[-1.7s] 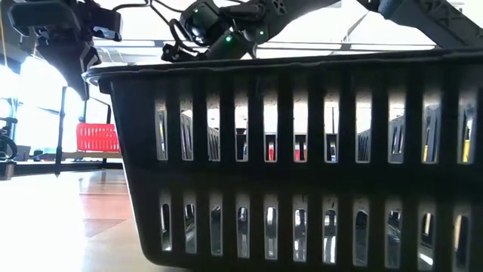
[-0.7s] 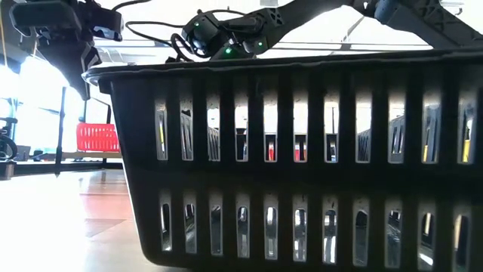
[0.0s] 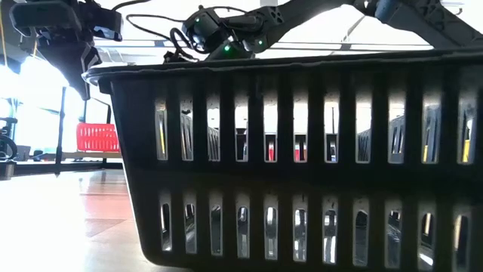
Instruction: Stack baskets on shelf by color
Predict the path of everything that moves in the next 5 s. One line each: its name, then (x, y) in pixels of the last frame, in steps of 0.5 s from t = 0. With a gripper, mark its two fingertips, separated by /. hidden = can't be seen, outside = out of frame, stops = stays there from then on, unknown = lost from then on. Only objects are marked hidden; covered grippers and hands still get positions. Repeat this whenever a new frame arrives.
robot's left gripper: (87, 99)/(85, 98) (101, 97)/(99, 97) (105, 96)/(103, 96) (105, 96)/(103, 96) (104, 96)/(102, 96) (103, 96)/(101, 97) (102, 96)/(100, 97) (102, 96)/(100, 97) (101, 97)/(99, 97) (98, 97)/(96, 97) (94, 98)/(92, 98)
robot's right gripper: (162, 118)/(164, 117) (191, 90)/(192, 89) (237, 83)/(239, 82) (264, 100)/(266, 99) (265, 104)/(268, 104) (261, 105)/(264, 106) (259, 105)/(261, 105) (256, 103)/(258, 104) (273, 104)/(274, 104) (296, 93)/(297, 92) (303, 76)/(303, 76)

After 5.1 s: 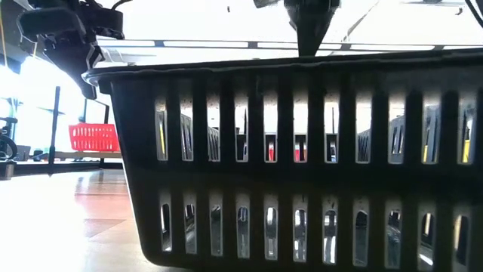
black slotted basket: (321, 162) (321, 162) (321, 162) (321, 162) (321, 162) (285, 128) (242, 73) (200, 55) (198, 74) (210, 94) (215, 104)
robot's right gripper: (303, 71)/(303, 71) (290, 10)/(288, 17) outside outside (434, 29)/(351, 89) (395, 165)/(388, 165) (287, 47)/(286, 47) (211, 34)/(211, 34) (207, 73)/(207, 73) (219, 94)/(219, 94) (220, 100)/(220, 100)

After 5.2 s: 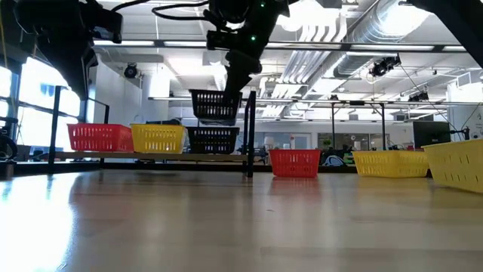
black slotted basket: (216, 107) (214, 108) (214, 110) (213, 111) (213, 116) (213, 124) (214, 130) (214, 138) stops
robot's left gripper: (85, 99)/(83, 97) (85, 99)/(83, 97) (85, 99)/(83, 97) (85, 99)/(83, 97) (85, 99)/(83, 97) (85, 99)/(83, 97) (85, 99)/(83, 97) (86, 99)/(84, 97) (86, 99)/(83, 97) (95, 96)/(92, 92) (122, 83)/(117, 77)
robot's right gripper: (224, 102)/(224, 102) (221, 101)/(221, 101) (221, 105)/(221, 105) (220, 109)/(220, 109) (221, 109)/(221, 108) (219, 112)/(220, 111) (220, 118)/(220, 118) (221, 116)/(222, 114) (236, 109)/(237, 108) (258, 95)/(259, 95) (297, 62)/(298, 60)

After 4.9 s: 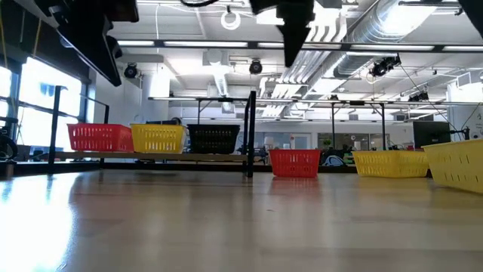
black slotted basket: hidden hidden hidden hidden hidden hidden hidden hidden hidden (158, 95) (200, 88)
robot's left gripper: (119, 85)/(115, 79) (123, 81)/(119, 74) (93, 69)/(83, 56) outside outside outside outside outside outside (137, 75)/(137, 74) (195, 77)/(195, 77)
robot's right gripper: (288, 67)/(289, 66) (341, 62)/(343, 61) (370, 49)/(373, 50) (367, 46)/(371, 48) (364, 44)/(368, 47) (360, 42)/(363, 45) (353, 38)/(356, 42) (349, 35)/(351, 40) (310, 7)/(310, 18) outside/(281, 9) outside

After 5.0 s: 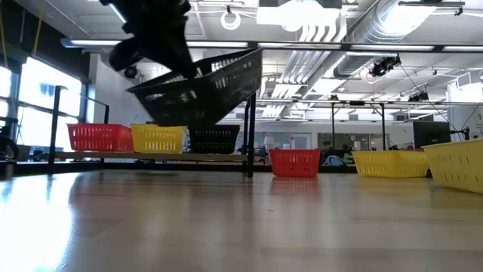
black slotted basket: (200, 88) (241, 70) (251, 60) (255, 60) (258, 62) (261, 67) (261, 76) (254, 81) (233, 54) (227, 57) (221, 57)
robot's left gripper: (195, 77)/(195, 77) (224, 65)/(224, 65) (231, 54)/(232, 54) (233, 53)/(234, 52) (240, 46)/(240, 46) (238, 49)/(239, 48) (233, 49)/(242, 43) (209, 29)/(217, 23) (171, 52)/(178, 50) (154, 77)/(161, 77) (154, 78)/(160, 77)
robot's right gripper: outside outside (251, 33)/(247, 35) (256, 54)/(253, 54) (273, 84)/(269, 79) (268, 87)/(268, 86) (267, 89)/(267, 89) (258, 88)/(258, 88) (233, 50)/(233, 50) (229, 61)/(229, 61) (220, 58)/(220, 58)

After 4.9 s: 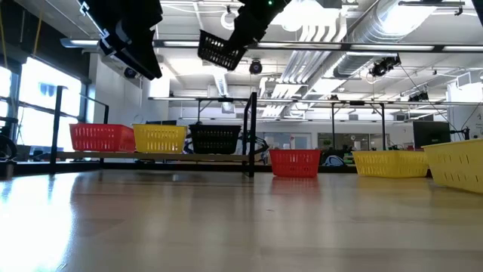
black slotted basket: (222, 51) (217, 80) (215, 106) (217, 115) (218, 117) (216, 123) (215, 130) (215, 135) stops
robot's left gripper: (154, 78)/(160, 77) (153, 79)/(159, 78) (153, 79)/(159, 78) (153, 79)/(159, 78) (153, 79)/(159, 78) (153, 79)/(159, 78) (153, 79)/(159, 78) (147, 82)/(152, 82) (143, 81)/(147, 79) (136, 78)/(139, 74) (132, 77)/(134, 73)
robot's right gripper: (222, 53)/(222, 53) (216, 91)/(216, 91) (217, 108)/(217, 108) (220, 117)/(220, 117) (220, 117)/(220, 117) (220, 117)/(220, 117) (219, 116)/(220, 114) (220, 99)/(222, 98) (244, 99)/(243, 100) (282, 89)/(283, 90) (346, 67)/(349, 71)

